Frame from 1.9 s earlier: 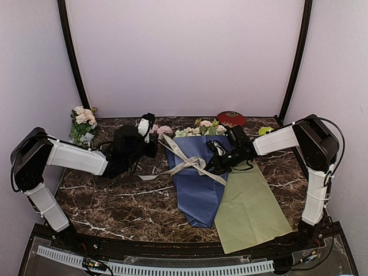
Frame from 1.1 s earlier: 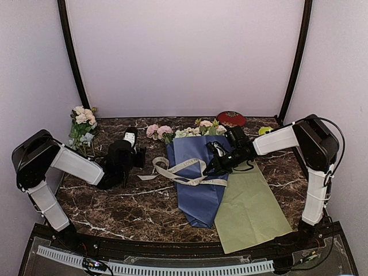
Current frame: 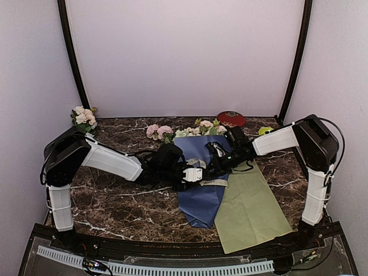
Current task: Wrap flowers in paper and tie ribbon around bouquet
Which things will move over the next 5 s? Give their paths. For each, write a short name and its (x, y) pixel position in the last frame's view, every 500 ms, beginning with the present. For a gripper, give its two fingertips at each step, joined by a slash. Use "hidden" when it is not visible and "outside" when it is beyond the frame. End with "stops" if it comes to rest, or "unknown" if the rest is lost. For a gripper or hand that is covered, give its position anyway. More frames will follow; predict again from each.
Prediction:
cream printed ribbon: (185, 174) (186, 173) (192, 172) (193, 169) (193, 166) (193, 167) (193, 169) (193, 168) stops
robot's left gripper: (198, 175)/(198, 184) (199, 175)/(199, 175) (201, 167)/(201, 167) (199, 164)/(199, 164) (195, 156)/(195, 156) (196, 156)/(196, 156) (197, 155)/(197, 155) (198, 155)/(198, 155) (197, 155)/(197, 155) (198, 155)/(198, 155) (200, 158)/(200, 158)
robot's right gripper: (204, 175)/(204, 175) (203, 175)/(204, 175) (203, 181)/(207, 181) (208, 167)/(216, 167) (219, 161)/(222, 161) (208, 153)/(213, 154) (198, 172)/(200, 173) (213, 166)/(217, 168) (215, 166)/(219, 168) (202, 178)/(206, 180) (211, 165)/(216, 171)

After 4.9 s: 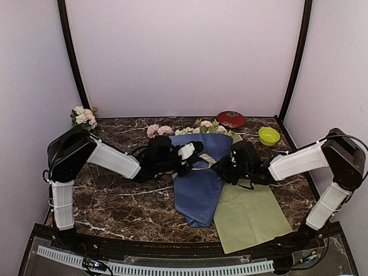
cream printed ribbon: (192, 166) (191, 166) (191, 166) (193, 171) (193, 171) (193, 170) (193, 170) (196, 169) (200, 168) (203, 168) (199, 170)
robot's left gripper: (200, 158)/(200, 158) (200, 157)/(200, 157) (200, 158)/(200, 158) (196, 155)/(196, 155) (198, 161)/(198, 161) (194, 160)/(194, 161) (194, 161)/(194, 161) (194, 160)/(194, 161) (196, 163)/(196, 164) (190, 155)/(196, 168) (165, 139)/(172, 146)
robot's right gripper: (212, 166)/(217, 172) (205, 157)/(210, 162) (208, 161)/(208, 161) (210, 169)/(210, 169) (238, 172)/(240, 172) (236, 173)/(244, 171) (204, 175)/(213, 171) (209, 184)/(211, 182) (211, 179)/(211, 179) (227, 158)/(227, 158) (226, 158)/(226, 158)

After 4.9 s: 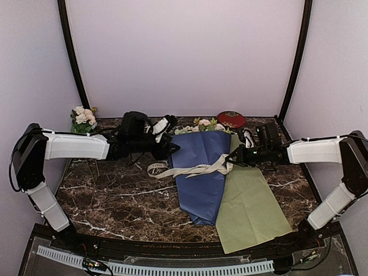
blue paper wrapped bouquet: (197, 166) (197, 166) (197, 166) (197, 166) (197, 166) (197, 166) (199, 163) (201, 158) (202, 164) (202, 164) (206, 163)
cream printed ribbon: (199, 170) (199, 170) (199, 168) (201, 159) (196, 161) (195, 153) (197, 156) (202, 168) (204, 175) (203, 173) (208, 165)
robot's left gripper: (171, 139)/(178, 148) (146, 164)/(158, 168) (152, 170)/(152, 170) (138, 164)/(138, 164) (140, 151)/(140, 151) (171, 130)/(171, 130) (171, 129)/(171, 129) (106, 172)/(106, 172) (103, 167)/(103, 167) (118, 132)/(118, 132) (148, 108)/(148, 108)
robot's right gripper: (226, 159)/(226, 159) (225, 158)/(225, 158) (223, 153)/(223, 153) (238, 134)/(238, 134) (226, 126)/(226, 126) (209, 111)/(209, 111) (209, 111)/(209, 111) (286, 168)/(287, 168) (288, 170)/(288, 170) (274, 133)/(274, 133) (255, 114)/(255, 114)

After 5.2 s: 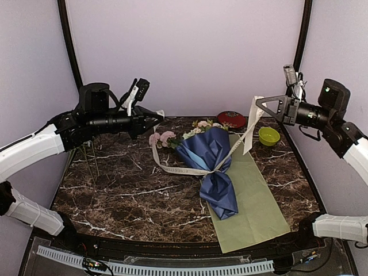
blue paper wrapped bouquet: (208, 162) (216, 164) (195, 168) (196, 172) (198, 173) (197, 173) (197, 172) (198, 176) stops
cream printed ribbon: (212, 161) (215, 159) (193, 161) (197, 171) (196, 175) (196, 177) (199, 183) (201, 188) (198, 188) (208, 187) (208, 184)
robot's left gripper: (162, 118)/(162, 118) (154, 118)/(154, 118) (117, 100)/(117, 100) (124, 102)/(124, 102) (132, 104)/(132, 104) (118, 120)/(118, 120) (85, 176)/(85, 176) (85, 174)/(85, 174) (99, 147)/(99, 147) (136, 121)/(136, 121) (157, 101)/(157, 101)
robot's right gripper: (256, 103)/(256, 103) (251, 103)/(251, 103) (236, 107)/(236, 107) (241, 131)/(242, 131) (271, 156)/(272, 156) (256, 152)/(256, 152) (282, 180)/(282, 180) (287, 182)/(287, 183) (277, 167)/(280, 169) (255, 155)/(275, 161) (182, 179)/(192, 165)

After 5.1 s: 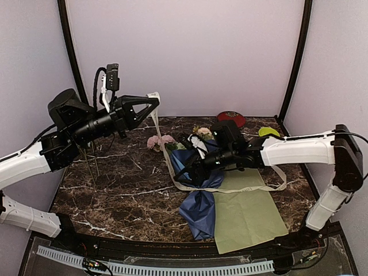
cream printed ribbon: (207, 183) (204, 180) (200, 177) (216, 185) (207, 182) (208, 183) (215, 188) (218, 189) stops
robot's left gripper: (158, 100)/(158, 100) (157, 97)/(157, 97) (145, 102)/(145, 102) (145, 174)/(147, 175) (145, 133)/(145, 133) (150, 122)/(150, 122) (164, 182)/(164, 182) (151, 175)/(163, 189) (185, 173)/(193, 197) (194, 179)/(195, 182) (194, 180)/(194, 180)
robot's right gripper: (175, 179)/(184, 164) (167, 178)/(170, 169) (175, 175)/(175, 175) (185, 176)/(185, 176) (188, 190)/(188, 190) (185, 194)/(185, 194) (185, 189)/(185, 189) (188, 184)/(188, 184) (187, 181)/(187, 181) (188, 179)/(188, 179) (206, 162)/(217, 156)

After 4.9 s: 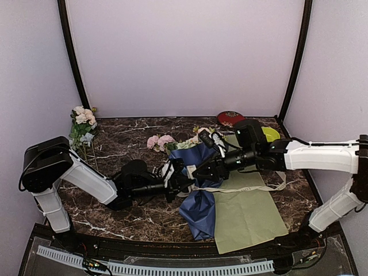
cream printed ribbon: (219, 188) (219, 188) (218, 188) (214, 188) (199, 189) (185, 189) (181, 189) (181, 189) (181, 189) (179, 191) (174, 191)
robot's left gripper: (195, 181)/(195, 181) (196, 180)/(196, 181) (196, 181)/(196, 181) (196, 182)/(196, 182) (198, 188)/(198, 188) (198, 192)/(198, 192) (198, 191)/(198, 192) (199, 191)/(199, 191) (198, 191)/(199, 191) (197, 188)/(198, 193) (153, 162)/(168, 169)
robot's right gripper: (193, 175)/(197, 169) (273, 151)/(293, 160) (277, 176)/(289, 182) (283, 169)/(283, 169) (203, 110)/(203, 110) (132, 160)/(146, 152) (143, 153)/(162, 140) (204, 187)/(202, 169) (197, 193)/(197, 183) (196, 187)/(196, 187) (197, 180)/(197, 179)

